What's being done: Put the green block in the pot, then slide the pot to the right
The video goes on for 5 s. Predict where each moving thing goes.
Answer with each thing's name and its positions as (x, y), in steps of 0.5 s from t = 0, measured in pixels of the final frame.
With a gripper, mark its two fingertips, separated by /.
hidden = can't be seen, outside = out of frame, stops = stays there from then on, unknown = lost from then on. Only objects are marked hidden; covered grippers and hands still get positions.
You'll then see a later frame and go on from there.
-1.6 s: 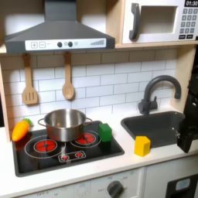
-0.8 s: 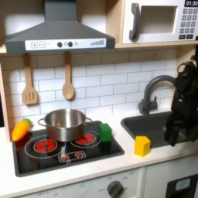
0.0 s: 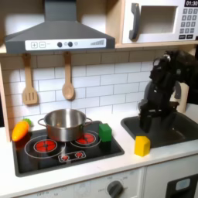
green block: (105, 132) (105, 132) (105, 132) (105, 132) (105, 132) (105, 132) (105, 132) (105, 132) (106, 133) (107, 133) (110, 134)
gripper: (146, 137)/(163, 133) (131, 131)/(147, 128) (117, 128)/(133, 125) (109, 126)/(123, 123) (103, 127)/(117, 124) (99, 128)/(113, 125) (97, 131)/(111, 128) (97, 136)/(111, 133) (96, 140)/(109, 137) (100, 139)/(108, 137) (103, 140)/(110, 139)

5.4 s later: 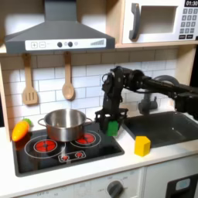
green block: (112, 128) (112, 118) (99, 105) (84, 105) (74, 109) (69, 113) (63, 125) (58, 128) (58, 128) (64, 128) (74, 128)
steel pot: (65, 125) (65, 125) (65, 125) (65, 125) (65, 125) (65, 125) (65, 125) (65, 125) (65, 125) (72, 125) (82, 126)
gripper: (105, 133)/(112, 131) (105, 122)/(113, 121) (88, 108)/(96, 107) (73, 106)/(81, 105) (62, 109)/(70, 110) (60, 111)/(69, 112) (56, 112)/(71, 112) (56, 115)/(72, 114) (60, 118)/(75, 118) (68, 124)/(84, 123) (78, 124)/(94, 123)

